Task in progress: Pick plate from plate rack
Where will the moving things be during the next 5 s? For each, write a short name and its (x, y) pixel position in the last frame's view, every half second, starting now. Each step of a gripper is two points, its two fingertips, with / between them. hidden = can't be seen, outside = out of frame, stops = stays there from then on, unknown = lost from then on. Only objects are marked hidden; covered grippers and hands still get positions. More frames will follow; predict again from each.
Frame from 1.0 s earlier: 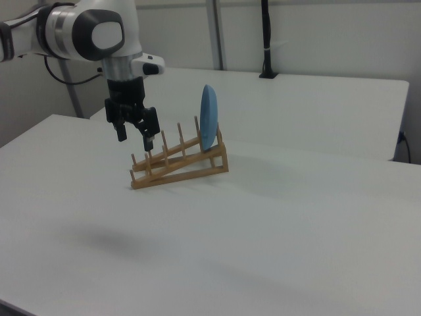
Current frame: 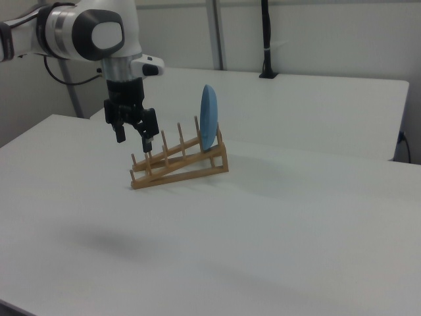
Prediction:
blue plate: (209, 117) (209, 117) (209, 117) (209, 117) (209, 117) (209, 118) (208, 118) (208, 110) (207, 103) (202, 98) (180, 109)
gripper: (148, 151)/(124, 142) (149, 144)/(125, 135) (166, 129)/(140, 123) (194, 81)/(168, 84) (213, 84)/(193, 89) (215, 93)/(200, 100) (219, 94)/(210, 100) (220, 98)/(214, 102) (218, 100)/(216, 101) (214, 73)/(212, 74) (210, 51)/(209, 51)

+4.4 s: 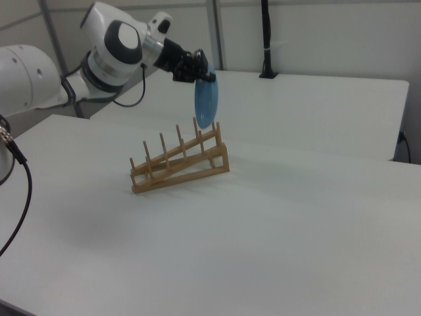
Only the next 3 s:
blue plate: (206, 96) (184, 107) (163, 118) (143, 138) (132, 198) (144, 214) (155, 229)
gripper: (215, 78)/(213, 80) (212, 52)/(210, 52) (198, 70)/(196, 70) (167, 143)/(165, 141) (170, 202)/(167, 201) (192, 229)/(190, 228) (204, 237)/(186, 233)

